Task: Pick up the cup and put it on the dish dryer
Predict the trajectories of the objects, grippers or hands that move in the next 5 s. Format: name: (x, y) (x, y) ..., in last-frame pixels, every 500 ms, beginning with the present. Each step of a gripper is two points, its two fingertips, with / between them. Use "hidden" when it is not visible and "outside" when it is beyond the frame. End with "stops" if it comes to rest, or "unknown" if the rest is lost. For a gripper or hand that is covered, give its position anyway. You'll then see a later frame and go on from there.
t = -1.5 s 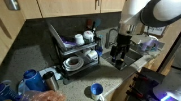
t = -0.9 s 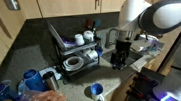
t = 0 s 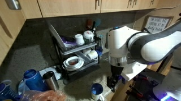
white mug with blue interior: (97, 92) (97, 92) (97, 92) (97, 92) (97, 92) (97, 92) (97, 91) (96, 90) (96, 89) (94, 88) (91, 80)
gripper: (122, 83)/(113, 90) (119, 92)/(109, 99) (115, 95)/outside (112, 95)/outside (109, 93)/(100, 100) (107, 97)/(103, 100) (104, 95)/(103, 97) (105, 94)/(101, 98) (103, 95)/(102, 97) (102, 94)/(100, 96) (97, 85)/(96, 86)

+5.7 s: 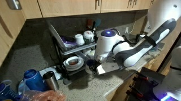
white mug with blue interior: (91, 67) (93, 59) (95, 55) (93, 54) (91, 54) (91, 54) (90, 54) (89, 52) (88, 52) stops
gripper: (96, 73)/(94, 73) (98, 64)/(96, 65) (99, 60)/(97, 60) (97, 58)/(96, 59) (96, 59)/(94, 60) (96, 60)/(95, 60) (95, 60)/(94, 60) (94, 58)/(93, 58) (94, 57)/(92, 57) (93, 58)/(92, 58) (90, 58)/(89, 58)

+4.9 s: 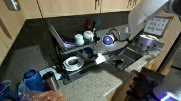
white mug with blue interior: (87, 52) (86, 52) (85, 52) (85, 53) (84, 54) stops
gripper: (91, 58)/(90, 58) (89, 58)/(88, 58) (89, 58)/(88, 59) (90, 57)/(87, 58) (91, 56)/(86, 58) (92, 54)/(84, 56) (92, 61)/(85, 62) (94, 69)/(87, 72) (96, 66)/(90, 69) (96, 63)/(91, 67) (97, 62)/(92, 67)

